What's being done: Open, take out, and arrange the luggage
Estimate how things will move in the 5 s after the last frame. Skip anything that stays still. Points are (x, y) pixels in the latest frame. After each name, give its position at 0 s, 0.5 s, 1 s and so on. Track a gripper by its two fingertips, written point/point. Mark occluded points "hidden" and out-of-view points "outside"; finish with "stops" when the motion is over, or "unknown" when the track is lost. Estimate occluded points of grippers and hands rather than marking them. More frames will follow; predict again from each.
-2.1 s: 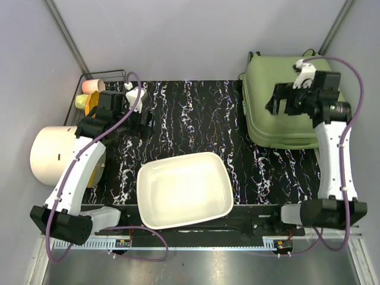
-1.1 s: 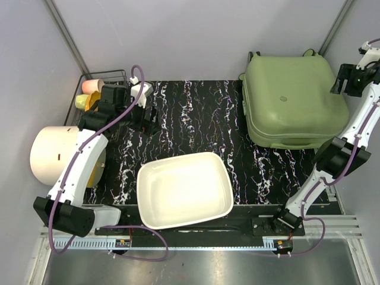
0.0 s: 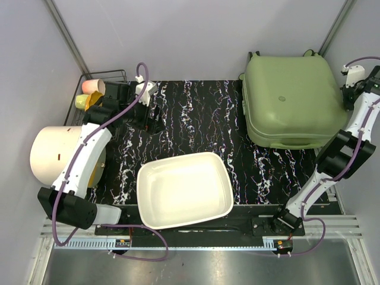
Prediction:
green hard-shell suitcase: (294, 101) (261, 108) (215, 104) (215, 102) (215, 101) stops
white plastic tray: (185, 190) (185, 190) (183, 199) stops
robot's left gripper: (149, 119)/(165, 128) (151, 118)/(167, 126) (157, 123)/(172, 126) (152, 125)/(166, 124) (152, 124)/(165, 123) (151, 124)/(165, 121) (152, 125)/(165, 122) (154, 123)/(166, 119) (159, 123)/(169, 119) (166, 120)/(167, 120) (166, 114)/(168, 114)
robot's right gripper: (346, 107)/(346, 107) (306, 125)/(306, 125) (240, 125)/(240, 125) (246, 124)/(249, 122) (252, 140)/(260, 137) (246, 131)/(255, 128) (252, 131)/(253, 131) (254, 131)/(254, 131) (254, 132)/(254, 132) (265, 127)/(265, 127) (267, 117)/(267, 117)

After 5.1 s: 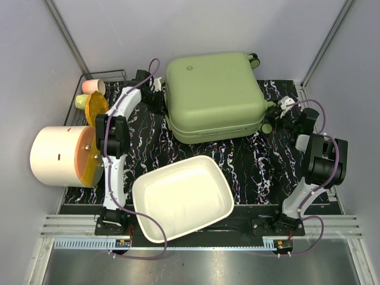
green hard-shell suitcase: (215, 98) (215, 97) (214, 96) (214, 96) (214, 97) (213, 100) (218, 100) (223, 100) (228, 100) stops
robot's left gripper: (166, 114)/(168, 114) (167, 114)/(169, 114) (163, 111)/(171, 109) (147, 93)/(160, 91) (158, 123)/(169, 120) (165, 127)/(175, 125) (179, 109)/(189, 109) (180, 109)/(191, 110) (177, 93)/(187, 101) (177, 104)/(186, 114) (177, 103)/(186, 114)
robot's right gripper: (266, 116)/(266, 116) (261, 103)/(261, 103) (257, 97)/(261, 94) (271, 82)/(280, 77) (263, 100)/(268, 98) (257, 124)/(259, 119) (253, 140)/(257, 133) (238, 139)/(245, 133) (263, 138)/(272, 131) (261, 132)/(268, 126) (255, 131)/(260, 124)

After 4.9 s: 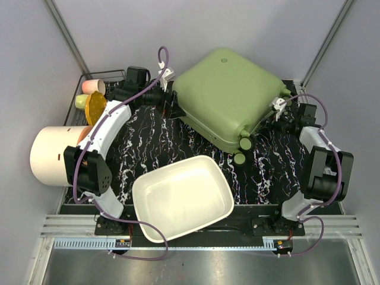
green hard-shell suitcase: (227, 100) (227, 100) (225, 100) (223, 99) (220, 99) (219, 99) (219, 99) (219, 99) (217, 99) (214, 98) (211, 97)
robot's left gripper: (177, 103)/(186, 114) (178, 103)/(186, 114) (181, 103)/(189, 115) (191, 113)/(193, 131) (213, 129)/(206, 150) (214, 126)/(207, 147) (225, 129)/(217, 150) (235, 136)/(226, 151) (226, 137)/(218, 151) (214, 134)/(206, 148) (209, 135)/(201, 148)
robot's right gripper: (256, 131)/(261, 124) (255, 130)/(256, 129) (243, 132)/(243, 132) (249, 128)/(249, 128) (248, 129)/(250, 127) (247, 131)/(250, 126) (250, 128)/(250, 128) (251, 128)/(251, 128) (267, 121)/(267, 121) (270, 114)/(270, 114) (268, 103)/(268, 103)

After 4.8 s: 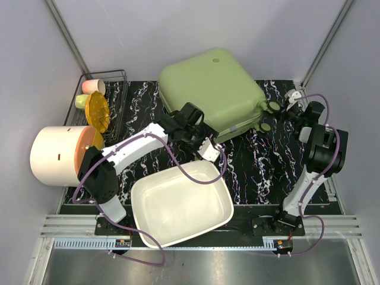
green hard-shell suitcase: (212, 97) (208, 97) (203, 97) stops
robot's left gripper: (211, 135)/(203, 148) (203, 133)/(196, 147) (165, 102)/(172, 119) (147, 96)/(159, 101) (150, 96)/(161, 100) (151, 92)/(162, 96) (151, 89)/(162, 93) (152, 89)/(162, 94) (152, 89)/(162, 94) (152, 89)/(162, 94) (152, 87)/(164, 89)
robot's right gripper: (270, 108)/(270, 108) (267, 90)/(267, 90) (260, 103)/(266, 96) (253, 116)/(257, 106) (248, 118)/(249, 112) (247, 115)/(247, 115) (246, 111)/(246, 110) (248, 127)/(248, 114) (246, 123)/(245, 115) (245, 112)/(245, 112) (240, 96)/(241, 94)

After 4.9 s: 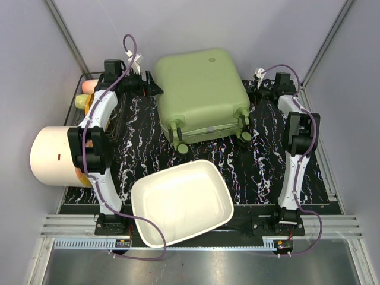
green hard-shell suitcase: (201, 97) (201, 98) (207, 100) (214, 103) (218, 103) (210, 100) (207, 99) (205, 98) stops
white plastic tray: (182, 204) (182, 204) (181, 203) (181, 202) (177, 198) (166, 187) (165, 187) (171, 194) (184, 192) (192, 187) (194, 188)
robot's left gripper: (152, 88)/(163, 91) (155, 87)/(166, 85) (183, 80)/(193, 82) (188, 79)/(199, 81) (149, 102)/(162, 103) (155, 115)/(166, 114) (156, 149)/(160, 150) (174, 157)/(175, 158) (197, 151)/(198, 152) (200, 135)/(204, 148) (147, 99)/(160, 102)
robot's right gripper: (240, 97)/(240, 97) (241, 103)/(248, 92) (252, 133)/(258, 118) (257, 146)/(264, 133) (238, 137)/(246, 125) (226, 135)/(235, 124) (223, 134)/(233, 124) (217, 131)/(226, 124) (214, 131)/(223, 125) (226, 122)/(236, 117) (249, 78)/(264, 73)

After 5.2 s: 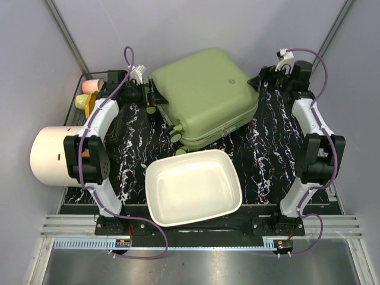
robot's left gripper: (157, 104)/(168, 102) (158, 98)/(167, 93) (158, 97)/(168, 95) (158, 97)/(168, 94) (157, 96)/(167, 94) (151, 94)/(162, 94) (170, 115)/(181, 129) (180, 133)/(185, 141) (166, 132)/(170, 140) (158, 128)/(159, 137) (156, 126)/(157, 135)
robot's right gripper: (248, 81)/(262, 77) (236, 120)/(246, 115) (221, 133)/(229, 127) (222, 132)/(227, 129) (225, 133)/(225, 133) (241, 124)/(241, 124) (240, 122)/(240, 122) (240, 123)/(240, 123) (242, 130)/(242, 130) (257, 126)/(257, 126) (254, 112)/(254, 112)

